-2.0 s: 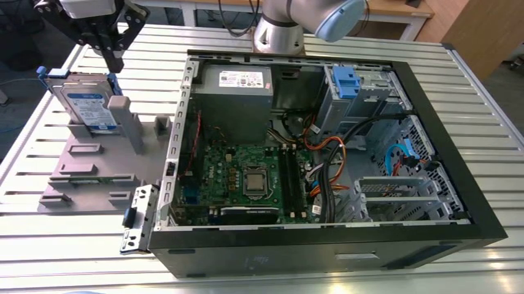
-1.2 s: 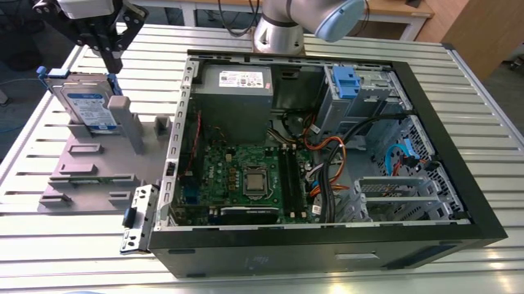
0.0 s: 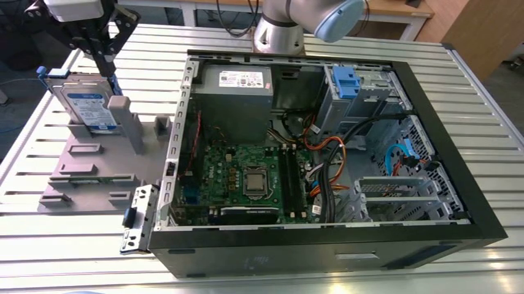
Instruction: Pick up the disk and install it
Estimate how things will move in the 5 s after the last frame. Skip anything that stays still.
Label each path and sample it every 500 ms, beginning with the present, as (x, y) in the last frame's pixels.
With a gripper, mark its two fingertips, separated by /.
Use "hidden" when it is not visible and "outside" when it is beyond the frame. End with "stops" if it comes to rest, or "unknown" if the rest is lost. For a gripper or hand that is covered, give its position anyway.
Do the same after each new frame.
gripper: (112, 74)/(111, 74) (111, 74)/(111, 74) (106, 77)/(105, 77) (104, 80)/(103, 80) (104, 81)/(103, 81) (103, 82)/(103, 82) (102, 82)/(101, 82) (100, 82)/(100, 82) (98, 82)/(97, 82) stops

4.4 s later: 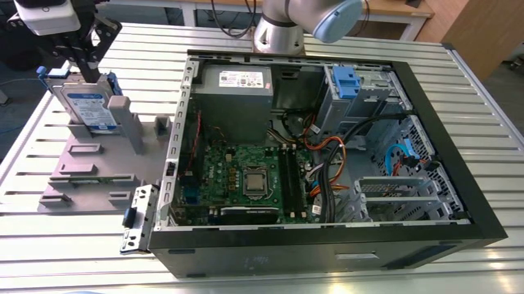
gripper: (96, 80)/(96, 80) (95, 79)/(94, 79) (93, 79)/(93, 79) (92, 79)/(92, 79) (91, 85)/(91, 85) (90, 87)/(89, 86) (90, 88)/(89, 88) (90, 89)/(90, 89) (89, 89)/(89, 89) (87, 90)/(87, 90) (85, 90)/(84, 90)

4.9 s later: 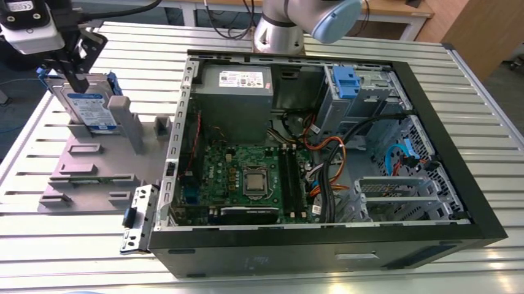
gripper: (85, 90)/(85, 90) (80, 89)/(80, 89) (74, 88)/(74, 88) (72, 88)/(71, 88) stops

